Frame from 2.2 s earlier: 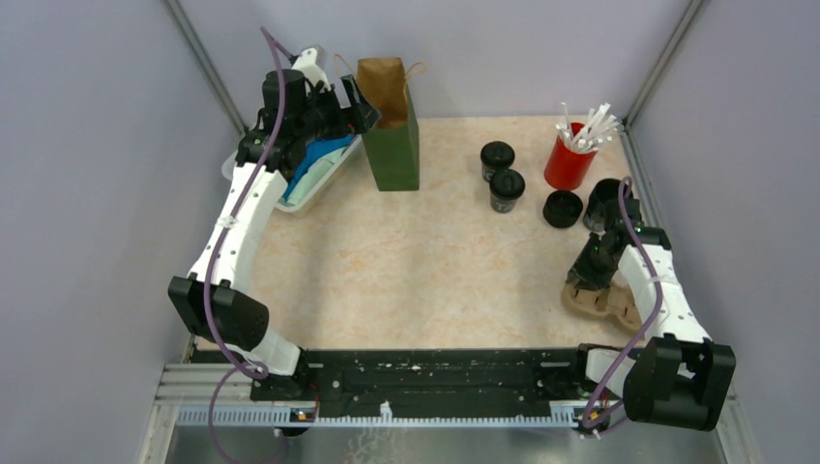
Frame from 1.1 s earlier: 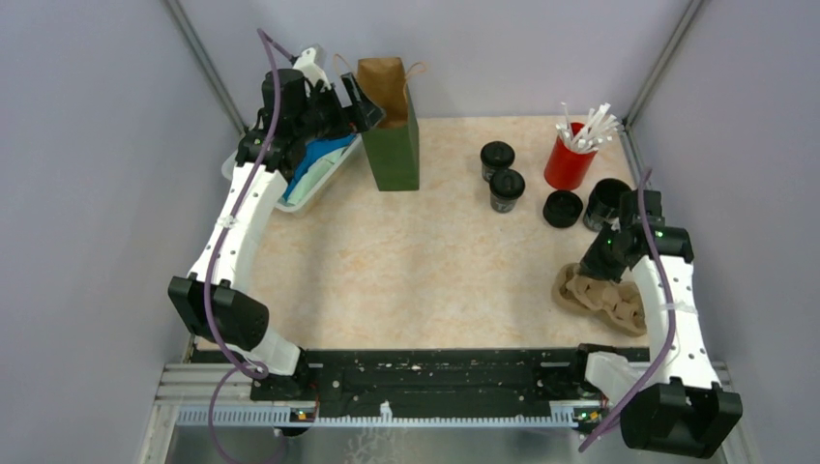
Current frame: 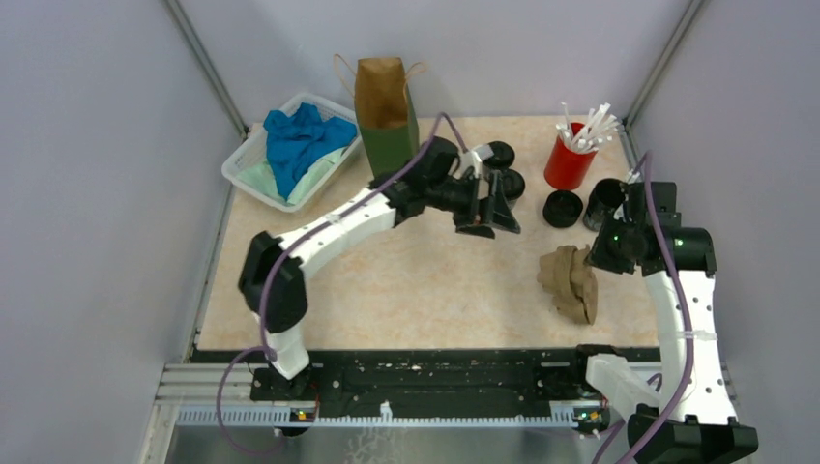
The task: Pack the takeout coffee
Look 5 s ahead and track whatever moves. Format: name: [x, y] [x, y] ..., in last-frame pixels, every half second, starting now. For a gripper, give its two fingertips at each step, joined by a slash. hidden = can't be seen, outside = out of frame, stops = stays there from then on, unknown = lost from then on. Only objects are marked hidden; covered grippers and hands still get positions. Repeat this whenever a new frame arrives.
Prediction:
cardboard cup carrier: [570, 282] [569, 277] [575, 270] [582, 257] [571, 240] [557, 224] [523, 206] [525, 189] [530, 181] [503, 168] [451, 136]
robot's left gripper: [496, 235]/[520, 229] [533, 265]/[559, 262] [515, 272]/[536, 270] [522, 278]/[535, 275] [540, 275]/[559, 271] [486, 212]/[508, 218] [489, 212]/[515, 234] [501, 210]/[520, 225] [517, 190]/[527, 197] [522, 194]/[522, 194] [448, 154]/[448, 154]
robot's right gripper: [587, 260]/[588, 261] [574, 255]/[575, 256] [576, 245]/[577, 246] [594, 226]/[595, 226] [597, 225]/[598, 225] [570, 206]/[571, 206] [545, 187]/[546, 188] [548, 167]/[548, 168] [549, 163]/[549, 164] [548, 162]/[548, 165] [516, 185]/[527, 209]

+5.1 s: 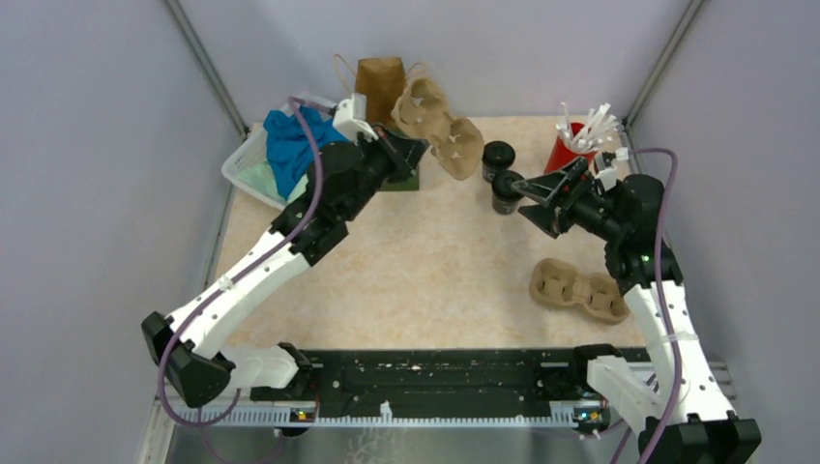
green paper bag: [388, 124] [388, 124] [388, 124] [388, 124] [388, 124] [389, 125] [394, 138] [400, 181] [409, 223] [408, 234] [409, 234]
cardboard cup carrier: [437, 127] [445, 132] [448, 132] [467, 147] [504, 183] [510, 192] [513, 195] [516, 201] [505, 204] [448, 216] [435, 220]
robot's left gripper: [426, 142]/[426, 142] [426, 147]/[426, 147] [428, 145]/[428, 145] [393, 160]/[414, 135] [356, 139]/[379, 108] [371, 149]/[382, 126] [376, 142]/[377, 140] [359, 188]/[359, 188] [362, 219]/[362, 219] [354, 218]/[363, 217] [355, 216]/[359, 215]
robot's right gripper: [513, 184]/[519, 207] [493, 154]/[493, 167] [497, 151]/[497, 152] [505, 158]/[506, 158] [542, 191]/[543, 192] [546, 199]/[547, 199] [548, 199]/[549, 199] [556, 205]/[557, 205] [561, 198]/[561, 198] [499, 199]/[500, 199] [475, 212]/[476, 213]

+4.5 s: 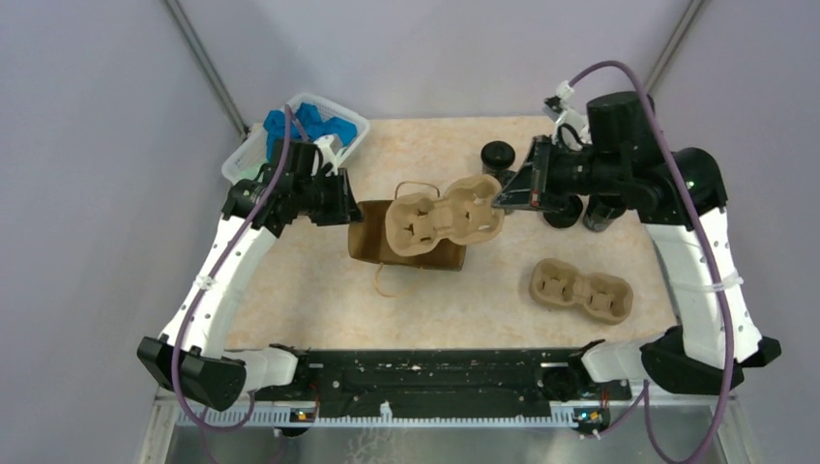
green paper bag: [407, 235] [409, 234] [413, 229] [411, 227] [407, 226] [404, 226] [400, 228] [397, 228] [395, 222] [395, 211] [394, 201]
cardboard cup carrier: [445, 217] [435, 220] [427, 211] [414, 208] [408, 208] [401, 208] [397, 209] hidden hidden hidden hidden
robot's left gripper: [353, 218]/[362, 217] [357, 215]/[360, 215] [363, 203]/[365, 203] [357, 206]/[366, 205] [349, 197]/[372, 195] [343, 195]/[367, 194] [339, 194]/[365, 193] [337, 193]/[364, 192] [329, 199]/[363, 198] [338, 198]/[364, 198] [351, 198]/[351, 198]
robot's right gripper: [494, 201]/[495, 202] [473, 212]/[474, 213] [468, 197]/[469, 197] [440, 194]/[441, 195] [434, 200]/[435, 200] [432, 193]/[433, 193] [429, 193]/[430, 194] [424, 194]/[436, 197] [442, 183]/[477, 186] [430, 195]/[454, 193] [442, 192]/[443, 192]

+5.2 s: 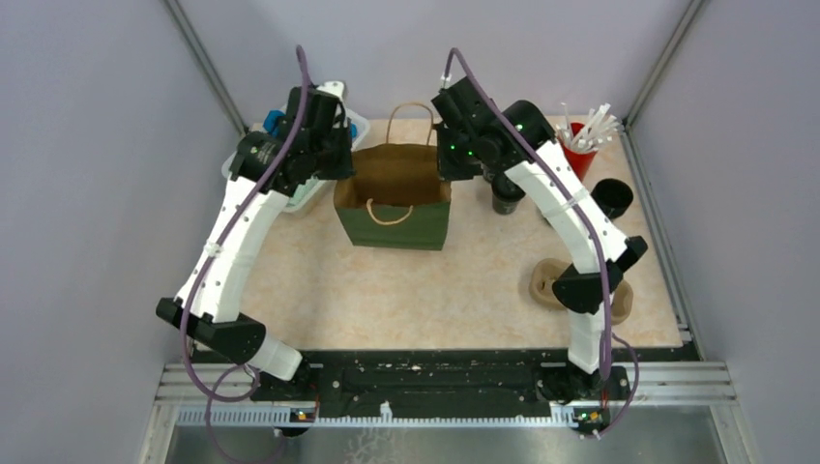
green paper bag: [393, 196] [407, 223] stops
black lidded coffee cup: [506, 190] [506, 190] [506, 190] [506, 190] [506, 190] [506, 190] [507, 190] [508, 191] [511, 191] [518, 188] [521, 179]
robot's left gripper: [349, 167]/[349, 167] [343, 180]/[352, 180] [332, 189]/[369, 189] [329, 178]/[367, 179] [327, 180]/[366, 180] [323, 179]/[362, 179] [322, 179]/[361, 179] [320, 179]/[359, 179] [320, 180]/[359, 180] [319, 184]/[358, 182] [329, 192]/[357, 190]
robot's right gripper: [440, 178]/[441, 178] [446, 181]/[450, 181] [435, 204]/[465, 200] [483, 164]/[524, 163] [493, 192]/[530, 186] [498, 187]/[531, 183] [495, 186]/[528, 182] [497, 184]/[524, 180] [496, 185]/[525, 181] [498, 185]/[524, 181] [523, 171]/[552, 171]

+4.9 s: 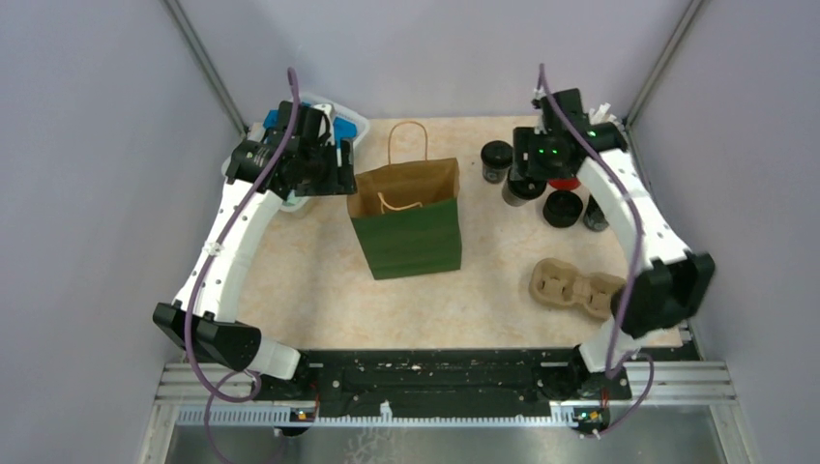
green paper bag: [406, 219] [404, 219] [402, 219] [396, 226] [390, 232] [391, 237] stops
black lidded coffee cup: [523, 186] [489, 172] [446, 161] [418, 204] [400, 245] hidden hidden hidden hidden hidden hidden
robot's left gripper: [323, 191]/[355, 189] [349, 194]/[363, 194] [358, 187]/[358, 187] [350, 193]/[350, 193] [349, 206]/[349, 206] [348, 213]/[348, 213] [349, 214]/[349, 214] [347, 220]/[347, 220] [346, 226]/[346, 226] stops
robot's right gripper: [514, 177]/[543, 177] [518, 152]/[546, 149] [454, 159]/[479, 143] [410, 228]/[433, 203] [400, 252]/[421, 221] [397, 264]/[417, 233] [404, 264]/[419, 230] [411, 273]/[417, 240] [406, 273]/[408, 242] [408, 256]/[411, 226] [409, 247]/[410, 218]

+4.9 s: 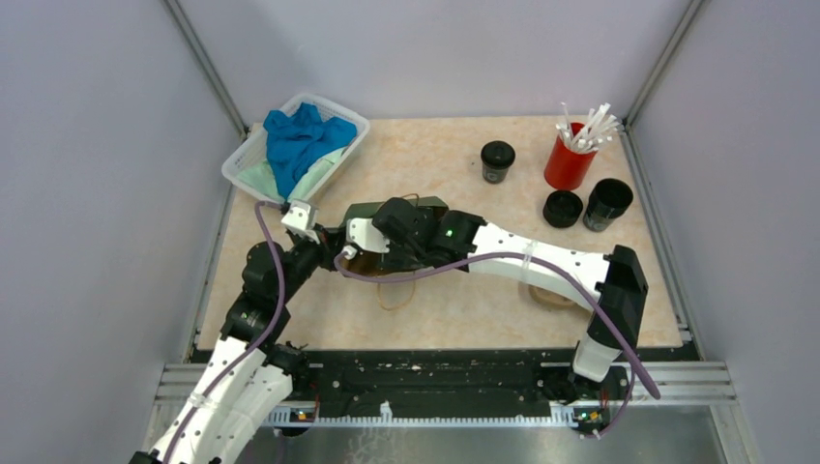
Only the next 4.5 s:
robot's left gripper: [348, 229]/[348, 229] [346, 230]/[346, 230] [347, 231]/[347, 231] [350, 233]/[350, 233] [351, 234]/[351, 234] [350, 236]/[350, 236] [348, 235]/[348, 235] [338, 218]/[338, 218] [338, 209]/[338, 209] [338, 208]/[342, 207]
robot's right gripper: [410, 247]/[412, 217] [419, 259]/[415, 229] [411, 250]/[407, 222] [413, 245]/[410, 217] [400, 241]/[399, 214] [391, 253]/[391, 224] [390, 246]/[392, 218] [379, 247]/[385, 217] [391, 244]/[403, 210] [433, 185]/[462, 155]

